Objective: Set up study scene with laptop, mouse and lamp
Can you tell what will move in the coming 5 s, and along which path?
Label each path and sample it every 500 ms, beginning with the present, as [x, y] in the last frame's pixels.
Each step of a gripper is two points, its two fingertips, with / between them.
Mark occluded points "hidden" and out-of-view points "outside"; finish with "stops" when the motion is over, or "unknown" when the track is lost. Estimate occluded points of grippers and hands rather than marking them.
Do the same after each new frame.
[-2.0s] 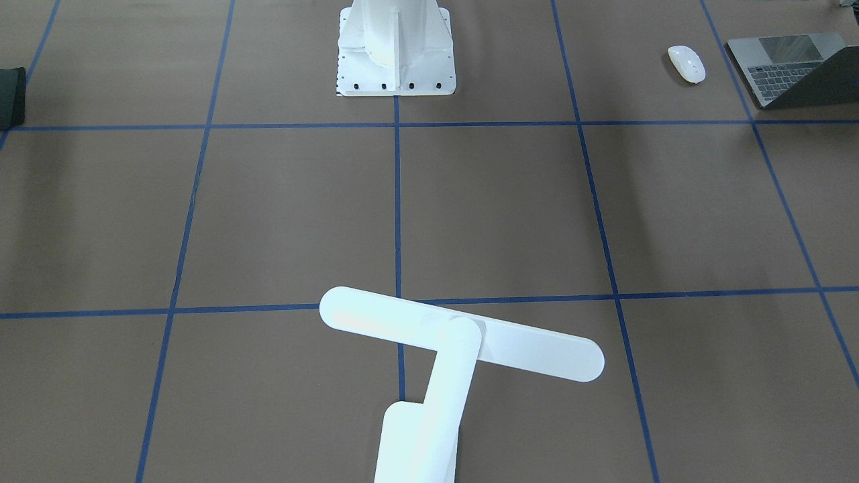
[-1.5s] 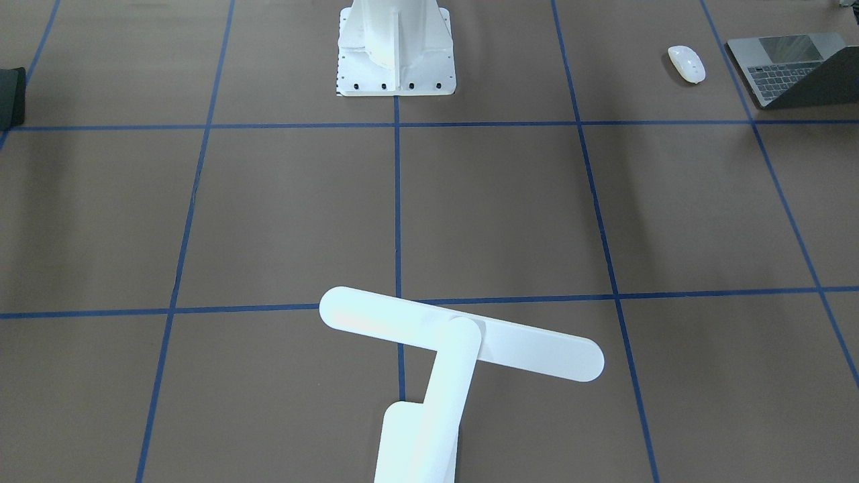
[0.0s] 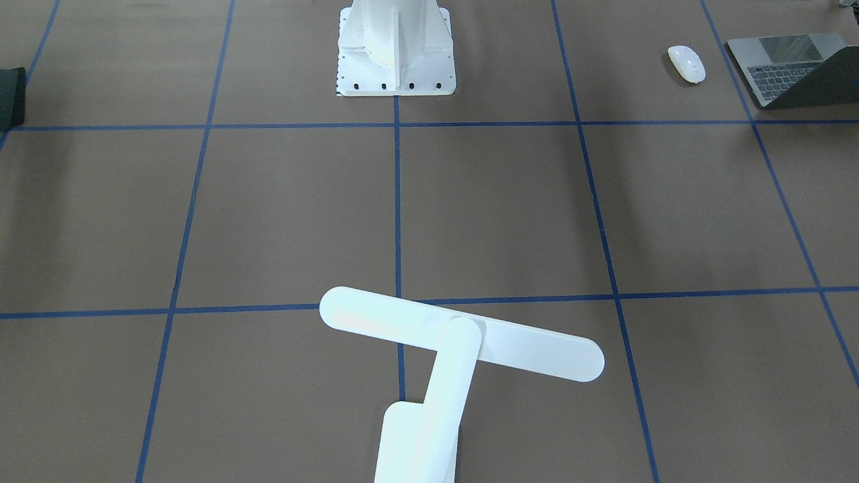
grey laptop: [797, 71] [797, 71] [797, 71] [797, 71] [797, 71] [797, 71] [797, 71] [797, 71] [797, 71] [809, 81] [828, 98]

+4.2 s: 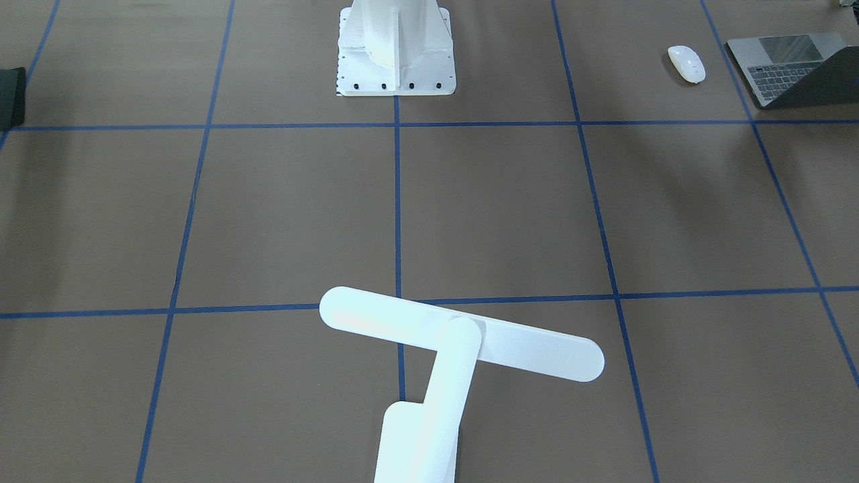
grey laptop: [797, 71] [816, 88] [838, 115] [799, 146] [746, 174] [591, 171] [526, 200] [478, 236] [438, 267] [447, 278] [456, 289]
robot's left gripper: outside outside outside outside [833, 140]/[834, 142] [618, 140]/[618, 142] [472, 165]/[472, 167] [427, 226]/[427, 229] [432, 264]/[432, 267] [452, 295]/[452, 298] [459, 304]/[460, 307]

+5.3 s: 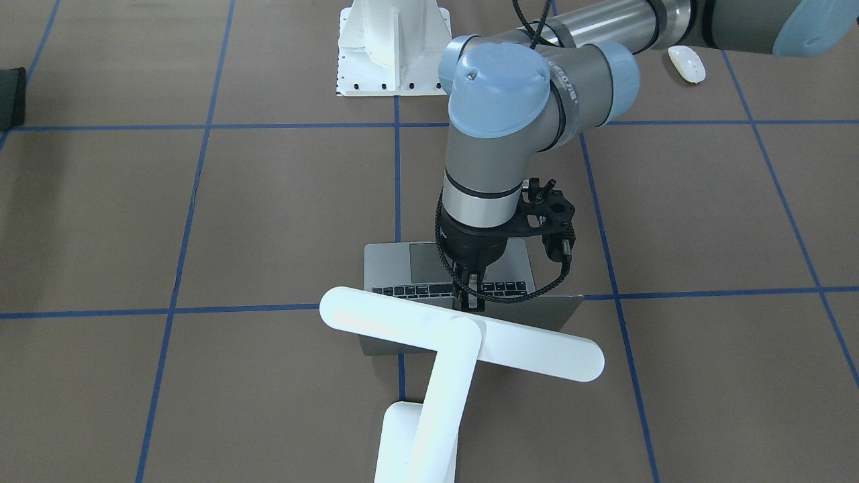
robot's left gripper: [462, 306]/[462, 309] [466, 307]/[466, 311] [468, 286]/[470, 315] [512, 210]/[508, 247] [594, 154]/[565, 177] [637, 128]/[595, 138] [648, 130]/[603, 135] [657, 133]/[610, 138] [663, 136]/[615, 141] stops

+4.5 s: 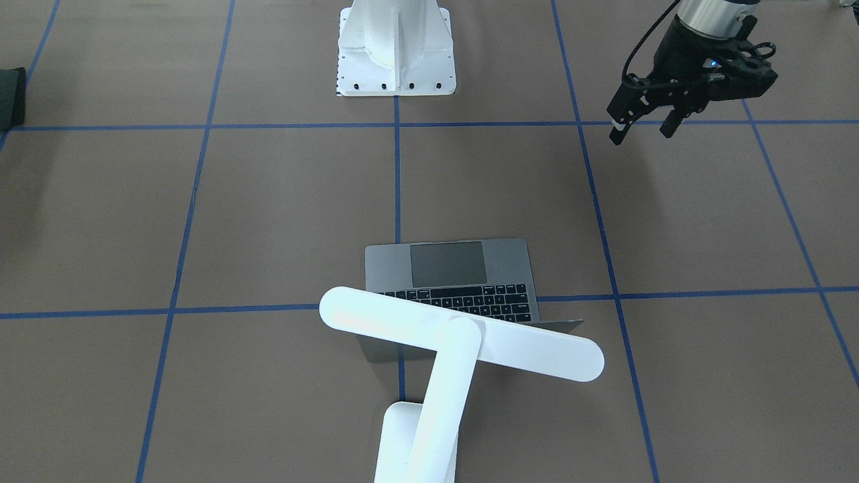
black mouse pad: [8, 98] [8, 98] [8, 98] [8, 98] [8, 98] [8, 98] [9, 97] [9, 96] [9, 95] [6, 108] [1, 128]
robot's right gripper: outside outside outside outside outside outside outside [1, 92]/outside [2, 103]/[2, 103] outside outside

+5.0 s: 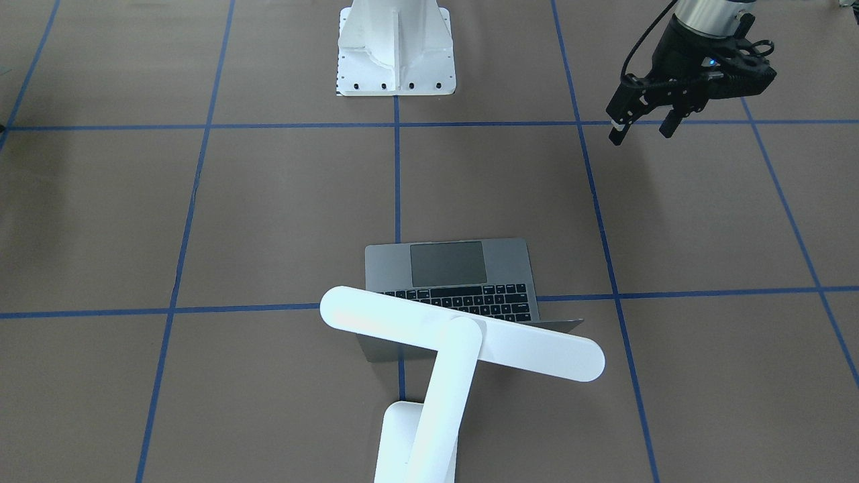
black mouse pad: [1, 129] [36, 178] [70, 227] [113, 264] [177, 271] [242, 278] [265, 279] [273, 290] [278, 304] [283, 318] [285, 321]
robot's right gripper: outside outside [57, 252]/[57, 252] [158, 271]/[158, 271] [220, 291]/[220, 291] [252, 294]/[252, 294] [265, 292]/[265, 292] [279, 297]/[277, 298] [295, 296]/[275, 308] [275, 306]/[254, 317] [198, 302]/[182, 303]

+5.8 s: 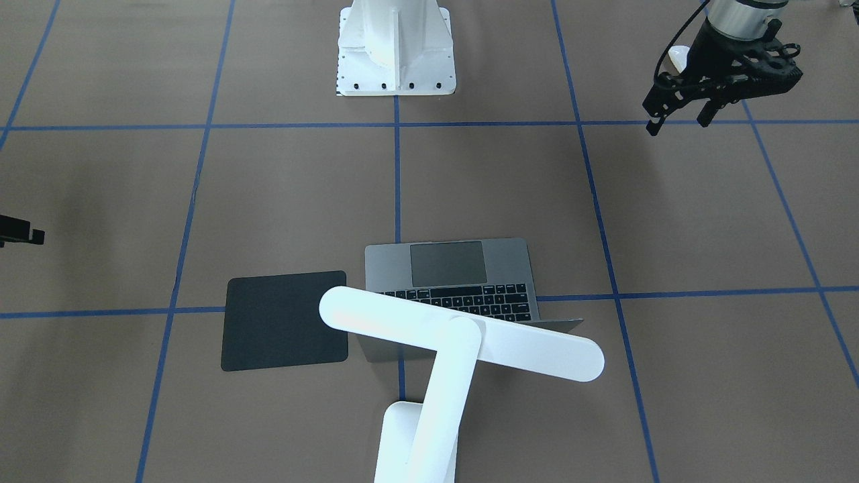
robot's left gripper: [701, 125]/[653, 132] [739, 103]/[695, 107] [759, 83]/[721, 89] [774, 77]/[738, 85] [761, 83]/[727, 93] [732, 83]/[701, 94] [720, 71]/[690, 84] [706, 65]/[675, 77] [703, 61]/[673, 73] stops
robot's right gripper: [37, 246]/[3, 248] [1, 217]/outside outside [2, 216]/outside [4, 217]/outside [5, 216]/outside [6, 213]/outside stops

